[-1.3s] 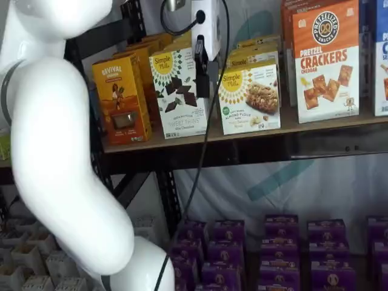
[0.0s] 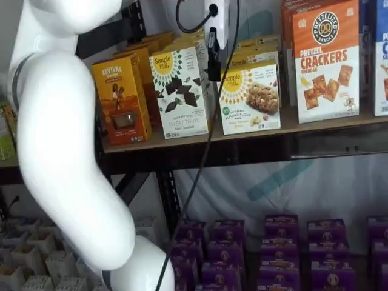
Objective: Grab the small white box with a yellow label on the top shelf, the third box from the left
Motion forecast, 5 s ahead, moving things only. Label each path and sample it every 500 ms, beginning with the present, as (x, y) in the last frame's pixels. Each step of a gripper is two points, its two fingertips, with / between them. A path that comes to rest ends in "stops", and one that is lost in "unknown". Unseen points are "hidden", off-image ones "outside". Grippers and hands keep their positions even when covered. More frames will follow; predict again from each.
white and yellow almond flour bar box: (249, 99) (249, 99) (249, 99) (249, 99) (249, 99) (249, 99) (249, 99) (248, 99) (249, 99) (247, 99) (244, 105)
gripper: (214, 79)/(221, 57) (227, 83)/(233, 63) (232, 85)/(237, 69) (233, 89)/(238, 75) (230, 92)/(236, 78) (232, 92)/(235, 80) (232, 91)/(235, 81) (232, 89)/(235, 82) (233, 89)/(235, 83) (233, 89)/(235, 83) (228, 91)/(230, 86)

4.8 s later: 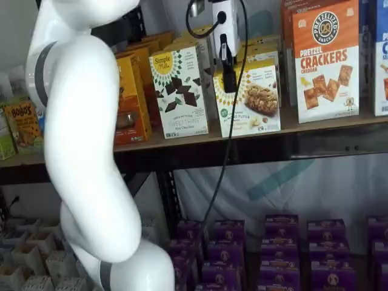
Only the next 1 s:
white and yellow almond flour bar box: (247, 99) (239, 113) (227, 135)
gripper: (232, 89)/(234, 83) (222, 98)/(225, 94) (210, 120)/(214, 116)

